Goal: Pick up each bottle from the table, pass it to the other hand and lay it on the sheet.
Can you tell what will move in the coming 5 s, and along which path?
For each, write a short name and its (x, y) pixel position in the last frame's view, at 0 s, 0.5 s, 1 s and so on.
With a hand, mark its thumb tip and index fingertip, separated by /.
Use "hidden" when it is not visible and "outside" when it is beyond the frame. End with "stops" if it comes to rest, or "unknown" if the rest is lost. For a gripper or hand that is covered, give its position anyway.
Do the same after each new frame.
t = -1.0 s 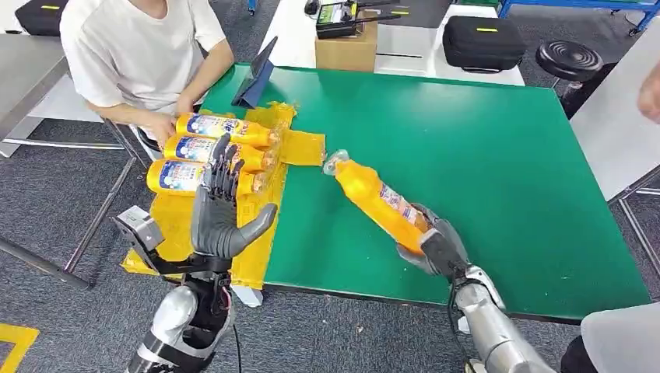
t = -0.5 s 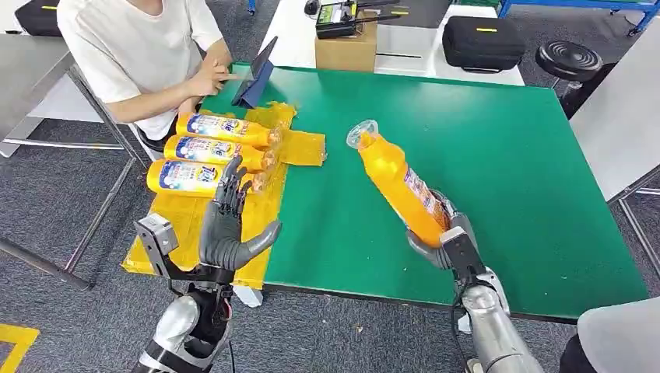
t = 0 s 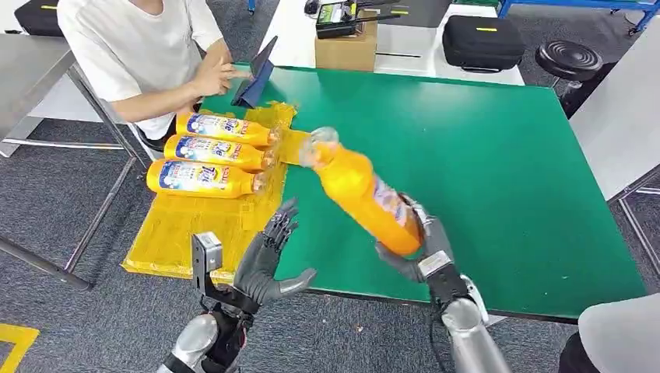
orange detergent bottle: (366, 196) (300, 236) (294, 242) (285, 237) (277, 231) (259, 224) (250, 223) (248, 220) (244, 215) stops
left robot hand: (312, 272)/(294, 200) (322, 283)/(301, 207) (321, 282)/(306, 196) (310, 272)/(296, 200) (300, 262)/(285, 203) (280, 249)/(265, 200) (262, 245)/(255, 198) (249, 237)/(253, 196) (244, 229)/(245, 193) (240, 225)/(243, 191) (255, 235)/(257, 190)
right robot hand: (378, 247)/(400, 196) (329, 282)/(335, 221) (320, 295)/(324, 224) (325, 294)/(333, 215) (331, 294)/(342, 207) (368, 291)/(381, 201) (414, 296)/(427, 201) (440, 294)/(449, 195) (436, 284)/(440, 187) (437, 274)/(439, 182) (440, 269)/(442, 182)
seated person's left hand (as seen in image): (229, 67)/(251, 75) (225, 67)/(246, 76) (217, 72)/(234, 78) (214, 77)/(231, 83) (210, 82)/(229, 89) (208, 87)/(228, 95) (208, 92)/(226, 106) (208, 96)/(226, 112) (210, 97)/(227, 111) (215, 80)/(230, 87) (222, 75)/(237, 80)
seated person's right hand (as seen in image): (179, 110)/(188, 114) (179, 110)/(188, 114) outside outside outside outside outside (215, 98)/(221, 105) (215, 98)/(223, 105) outside outside
bystander's hand: outside outside outside outside outside outside outside (586, 320)/(584, 339) (568, 329)/(569, 347) (593, 341)/(592, 357) outside
bystander's other hand: outside outside outside outside outside outside outside (638, 294)/(647, 280) (618, 299)/(624, 288) outside outside

